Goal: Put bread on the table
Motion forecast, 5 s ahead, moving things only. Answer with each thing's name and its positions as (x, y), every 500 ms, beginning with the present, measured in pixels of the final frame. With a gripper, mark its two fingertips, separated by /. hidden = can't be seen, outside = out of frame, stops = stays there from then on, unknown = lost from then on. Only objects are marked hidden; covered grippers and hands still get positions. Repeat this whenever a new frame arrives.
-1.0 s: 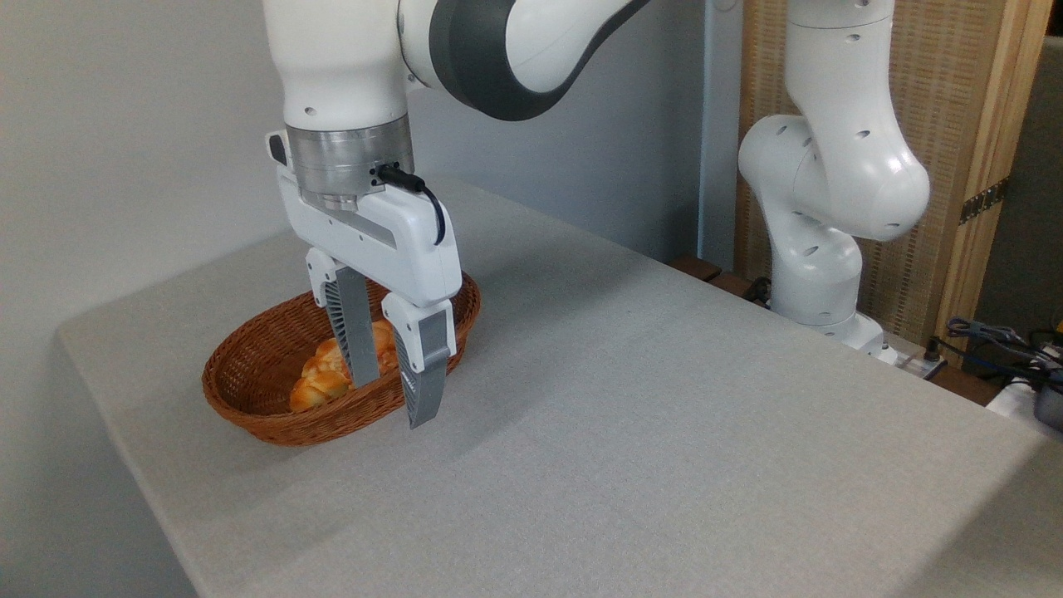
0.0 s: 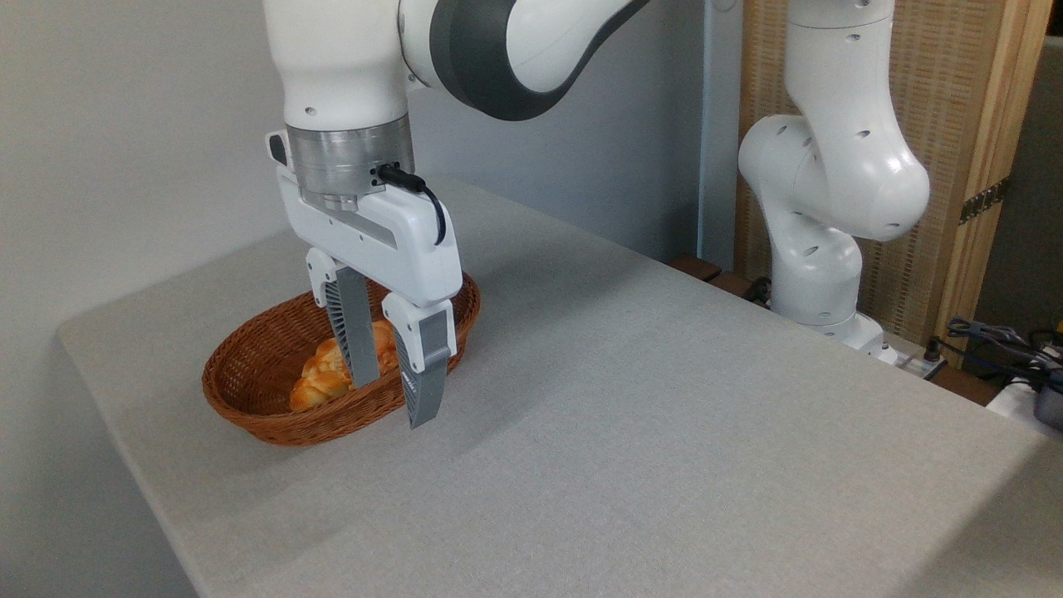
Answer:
round orange bread roll: (370, 355) (370, 355) (370, 355) (370, 355) (370, 356) (370, 357) (366, 353) (367, 355) (388, 376) (416, 422) (427, 447)
robot gripper: (420, 424)/(365, 384) (393, 407)/(354, 362) (363, 378)/(352, 332) (352, 366)/(362, 319) (351, 372)/(368, 328) (353, 366)/(365, 332) (350, 355)/(359, 328) (353, 354)/(358, 326) (377, 375)/(374, 345) (405, 424)/(398, 391) (413, 446)/(405, 410)

